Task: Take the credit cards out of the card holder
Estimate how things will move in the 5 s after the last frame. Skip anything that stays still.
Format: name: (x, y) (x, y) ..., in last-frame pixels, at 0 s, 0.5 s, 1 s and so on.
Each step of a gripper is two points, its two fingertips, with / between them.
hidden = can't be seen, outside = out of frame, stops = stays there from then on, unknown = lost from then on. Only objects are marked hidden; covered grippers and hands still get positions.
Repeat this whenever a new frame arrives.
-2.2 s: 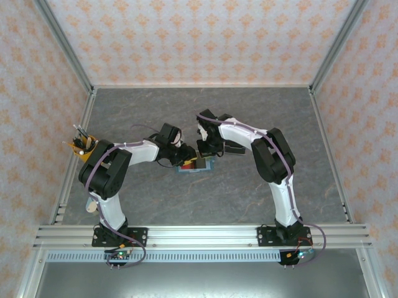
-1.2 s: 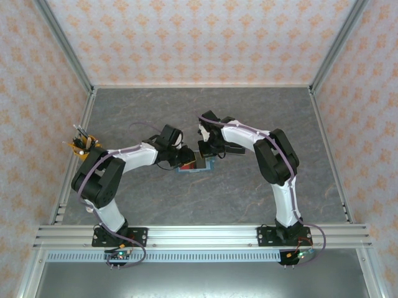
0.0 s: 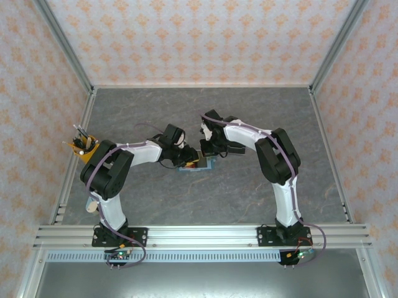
black credit card: (201, 159) (201, 159) (197, 159) (194, 159) (194, 159) (195, 158) (191, 153) (187, 141) (191, 129) (205, 129) (222, 131)
robot's left gripper: (194, 162)/(198, 160) (195, 161)/(195, 161) (188, 160)/(189, 160) (188, 160)/(188, 160) (188, 161)/(188, 161) (190, 160)/(193, 158) (190, 158)/(190, 158) (184, 140)/(184, 140) (189, 130)/(189, 130) (186, 133)/(189, 129) (156, 147)/(174, 139)
robot's right gripper: (206, 157)/(206, 157) (206, 156)/(207, 156) (208, 158)/(210, 158) (208, 158)/(209, 158) (203, 158)/(204, 158) (201, 158)/(203, 158) (201, 157)/(203, 157) (199, 132)/(210, 135) (194, 126)/(201, 131) (197, 123)/(197, 123) (222, 127)/(222, 127)

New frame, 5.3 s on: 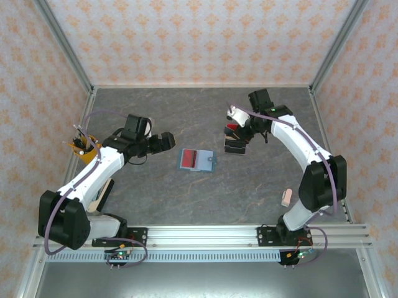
black credit card: (232, 133) (234, 142) (233, 140) (230, 135) (229, 133) (228, 134) (228, 135) (228, 137) (228, 137) hidden hidden
clear box of cards: (235, 139) (235, 139) (235, 137) (232, 133) stops
robot's left gripper: (152, 148)/(172, 142) (153, 150)/(173, 144) (154, 151)/(173, 145) (155, 153)/(175, 147) (156, 154)/(175, 147) (156, 154)/(175, 148) (157, 154)/(176, 148) (158, 154)/(176, 148) (161, 155)/(179, 147) (173, 159)/(188, 151) (182, 159)/(187, 156)
robot's right gripper: (236, 133)/(236, 133) (239, 140)/(239, 140) (236, 138)/(236, 138) (231, 132)/(231, 132) (231, 129)/(231, 129) (231, 132)/(232, 132) (233, 135)/(233, 135) (230, 133)/(233, 128) (222, 123)/(229, 121) (200, 147)/(207, 149) (196, 157)/(201, 159)

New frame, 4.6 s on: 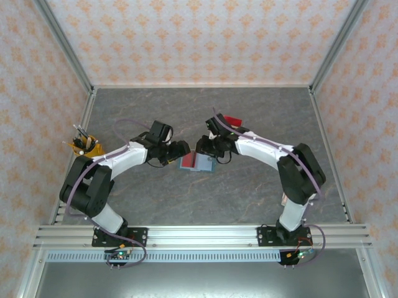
robot's left gripper: (176, 159)/(188, 152) (183, 157)/(187, 155) (184, 156)/(187, 155) (183, 156)/(186, 155) (183, 156)/(186, 154) (180, 158)/(187, 154) (180, 158)/(185, 156) (178, 157)/(180, 156) stops
robot's right gripper: (198, 151)/(204, 152) (196, 157)/(200, 159) (194, 157)/(197, 159) (193, 157)/(195, 158) (194, 158)/(195, 158) (197, 159)/(197, 159) (195, 160)/(197, 161) (190, 158)/(193, 159) (191, 159)/(194, 160) (194, 159)/(194, 159) (200, 161)/(200, 161)

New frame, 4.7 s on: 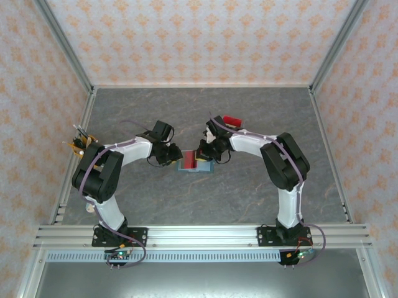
red credit card: (190, 160) (192, 161) (194, 160) (196, 158) (197, 152) (197, 143) (196, 136) (199, 130) (206, 119) (230, 109) (233, 115)
robot's left gripper: (177, 160)/(180, 158) (181, 157)/(183, 156) (186, 161)/(186, 161) (184, 161)/(188, 159) (183, 156)/(192, 149) (195, 143)/(199, 138) (196, 135)/(196, 134) (196, 133)/(196, 132) (174, 137)/(183, 130) (143, 140)/(165, 135) (138, 140)/(161, 136)
robot's right gripper: (197, 159)/(197, 159) (199, 160)/(199, 160) (200, 160)/(200, 160) (206, 160)/(206, 160) (206, 153)/(206, 153) (204, 142)/(204, 142) (201, 134)/(203, 137) (200, 131)/(200, 133) (210, 116)/(210, 116) (235, 101)/(235, 101) (233, 112)/(233, 112)

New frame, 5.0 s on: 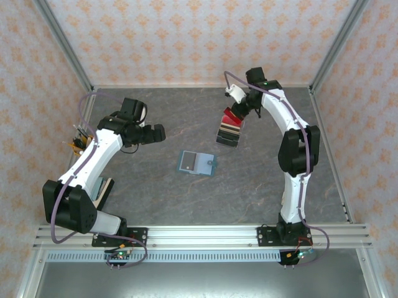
robot's left gripper: (138, 140)/(161, 136) (139, 141)/(161, 137) (140, 142)/(162, 138) (142, 145)/(164, 140) (140, 148)/(161, 142) (144, 155)/(164, 148) (167, 161)/(176, 156) (180, 164)/(185, 162) (181, 165)/(185, 163) (183, 165)/(186, 163) (186, 164)/(189, 162)
robot's right gripper: (233, 112)/(233, 112) (232, 116)/(232, 116) (231, 117)/(233, 114) (215, 123)/(221, 121) (188, 154)/(199, 154) (192, 159)/(203, 158) (195, 159)/(201, 159) stops

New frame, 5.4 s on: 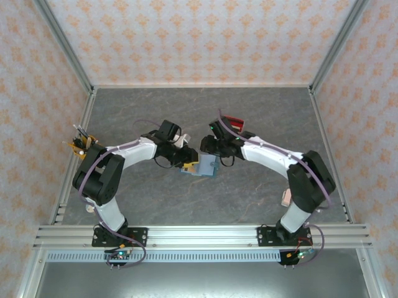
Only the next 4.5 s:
robot's left gripper: (194, 164)/(199, 162) (201, 165)/(207, 162) (180, 155)/(183, 153) (185, 161)/(187, 160) (183, 163)/(185, 162) (183, 163)/(185, 162) (182, 162)/(183, 161) (182, 162)/(183, 162) (181, 162)/(182, 161) (178, 161)/(183, 158)
robot's right gripper: (204, 147)/(213, 149) (210, 145)/(219, 148) (200, 154)/(205, 156) (196, 159)/(200, 162) (195, 160)/(199, 162) (195, 161)/(198, 162) (194, 160)/(196, 162) (193, 160)/(197, 162) (194, 160)/(195, 161) (194, 162)/(194, 162)

